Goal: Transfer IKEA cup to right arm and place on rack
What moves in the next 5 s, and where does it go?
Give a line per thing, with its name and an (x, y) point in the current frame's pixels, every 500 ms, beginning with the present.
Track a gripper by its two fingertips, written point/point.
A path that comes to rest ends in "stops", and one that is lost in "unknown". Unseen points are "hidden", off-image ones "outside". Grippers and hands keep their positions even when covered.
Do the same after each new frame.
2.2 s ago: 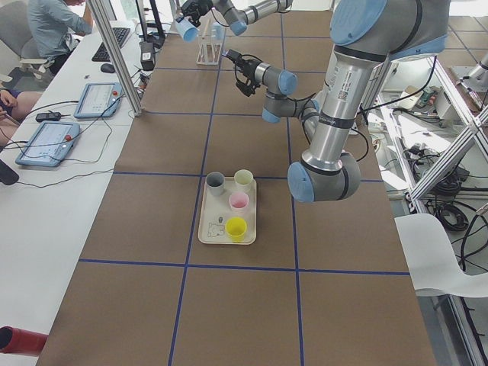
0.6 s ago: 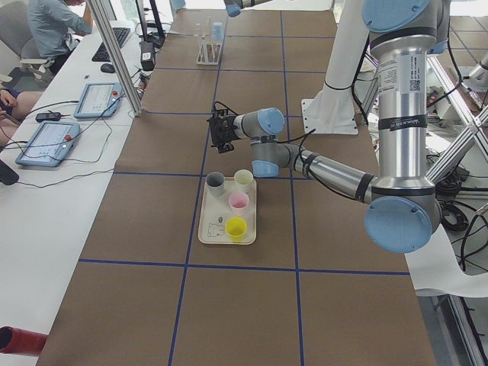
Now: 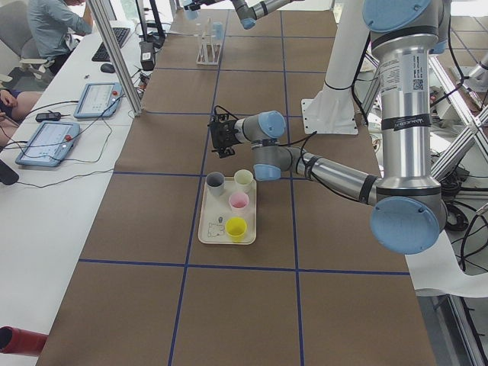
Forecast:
light blue cup: (191, 13) (194, 17) (196, 19) (198, 21) (198, 24) (198, 27) stops
robot's left gripper: (213, 150)/(209, 127) (213, 150)/(209, 127) (213, 150)/(209, 127) (213, 149)/(209, 126) (213, 148)/(209, 125) (213, 147)/(210, 124) (214, 149)/(210, 126) (217, 162)/(216, 140) (226, 182)/(228, 163) (216, 186)/(221, 168) (209, 193)/(214, 176)
robot's right gripper: (184, 7)/(186, 1) (187, 12)/(189, 6) (188, 15)/(190, 8) (190, 17)/(192, 10) (192, 18)/(195, 11) (193, 18)/(196, 11) (194, 19)/(197, 10) (192, 13)/(194, 6) (194, 6)/(196, 4) (191, 5)/(194, 7) (188, 6)/(191, 10)

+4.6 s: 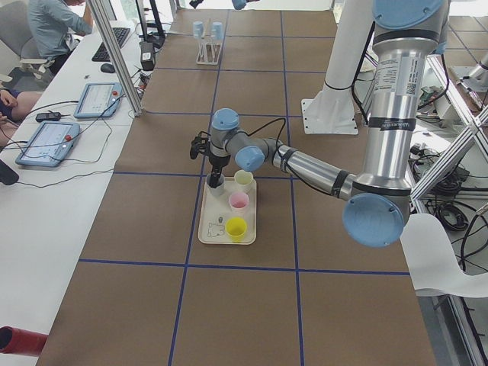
grey cup: (215, 184) (215, 184) (215, 184) (215, 183) (214, 181) (206, 175) (191, 165) (181, 146) (176, 118) (183, 100) (196, 86)
robot's left gripper: (214, 187)/(219, 169) (208, 193)/(213, 176) (208, 194)/(213, 180) (208, 193)/(212, 182) (210, 190)/(212, 183) (211, 186)/(211, 185) (193, 176)/(193, 176) (176, 146)/(175, 145) (179, 125)/(179, 124) (188, 97)/(187, 96) (202, 76)/(202, 76)
robot's right gripper: (190, 5)/(193, 7) (188, 7)/(191, 10) (189, 9)/(192, 12) (189, 10)/(192, 13) (189, 11)/(192, 14) (190, 11)/(192, 14) (190, 11)/(193, 14) (191, 16)/(194, 20) (196, 24)/(199, 31) (200, 30)/(205, 41) (207, 32)/(212, 46)

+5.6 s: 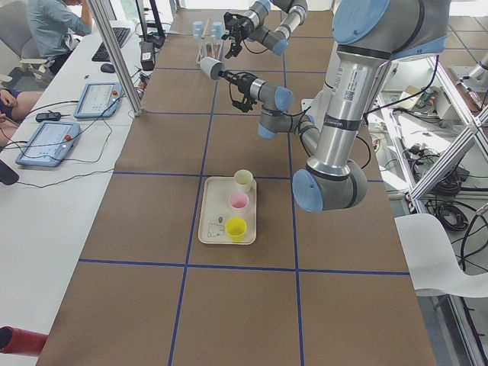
grey cup: (211, 68) (219, 62) (224, 59) (226, 57) (227, 57) (228, 56) (228, 56) (228, 55) (229, 55) (229, 54) (224, 48)
robot's left gripper: (220, 74)/(219, 73) (228, 70)/(227, 69) (231, 65)/(231, 64) (233, 62)/(233, 62) (234, 61)/(234, 61) (235, 62)/(235, 62) (235, 61)/(235, 61) (236, 61)/(235, 61) (236, 60)/(236, 60) (237, 60)/(236, 58) (243, 60)/(235, 49)

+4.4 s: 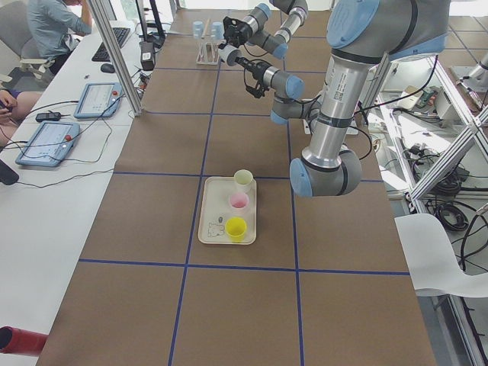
grey cup: (230, 55) (224, 49) (219, 43) (212, 37) (212, 30) (214, 22) (217, 15) (216, 21) (216, 27) (215, 29) (215, 31)
robot's left gripper: (237, 60)/(236, 59) (242, 60)/(235, 50) (244, 60)/(235, 48) (242, 68)/(236, 53) (239, 81)/(233, 62) (239, 87)/(233, 67) (241, 100)/(236, 79) (241, 102)/(236, 81) stops
robot's right gripper: (219, 49)/(222, 61) (217, 47)/(220, 58) (208, 35)/(210, 48) (201, 31)/(203, 40) (201, 25)/(202, 29) (206, 17)/(207, 13) (209, 14)/(210, 8) (209, 20)/(210, 14) (208, 23)/(209, 17) (208, 24)/(208, 18) (208, 27)/(208, 21)

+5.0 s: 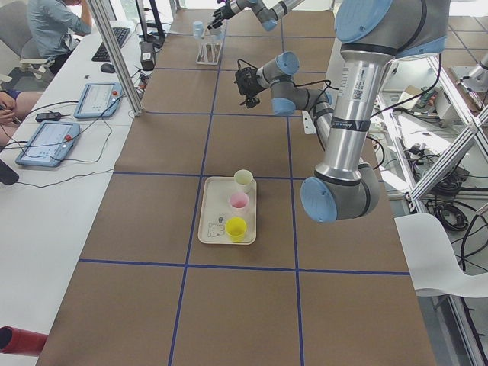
robot's left gripper: (241, 104)/(236, 84) (241, 103)/(236, 83) (237, 105)/(233, 85) (226, 123)/(226, 105) (218, 159)/(226, 142) (216, 209)/(228, 190) (218, 240)/(230, 219) (226, 245)/(237, 224) (229, 246)/(241, 226) (228, 247)/(240, 227) (226, 253)/(237, 234)
robot's right gripper: (208, 28)/(208, 21) (209, 30)/(209, 21) (209, 24)/(208, 16) (210, 17)/(209, 14) (207, 17)/(207, 17) (205, 24)/(206, 27) (207, 29)/(208, 32) stops

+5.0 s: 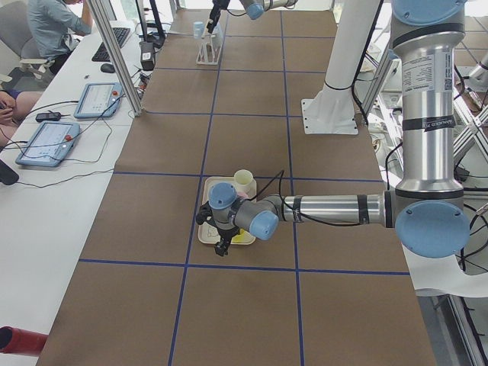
yellow cup: (236, 230) (236, 230) (236, 230) (236, 230) (236, 230) (231, 225) (225, 219) (204, 192) (178, 159) (176, 128) (184, 98)
robot's left gripper: (226, 252)/(237, 234) (226, 247)/(237, 229) (230, 236)/(236, 227) (231, 239)/(236, 229) (231, 241)/(237, 232) (235, 237)/(237, 234) (228, 225)/(229, 225) (186, 212)/(186, 212) (175, 166)/(175, 166) (185, 121)/(185, 121) (190, 92)/(190, 91)
robot's right gripper: (208, 29)/(209, 33) (208, 29)/(209, 33) (208, 29)/(209, 33) (208, 29)/(209, 33) (208, 29)/(209, 33) (208, 29)/(209, 33) (208, 29)/(209, 33) (208, 29)/(209, 33) (208, 30)/(209, 33) (206, 34)/(209, 39) (208, 37)/(212, 47)

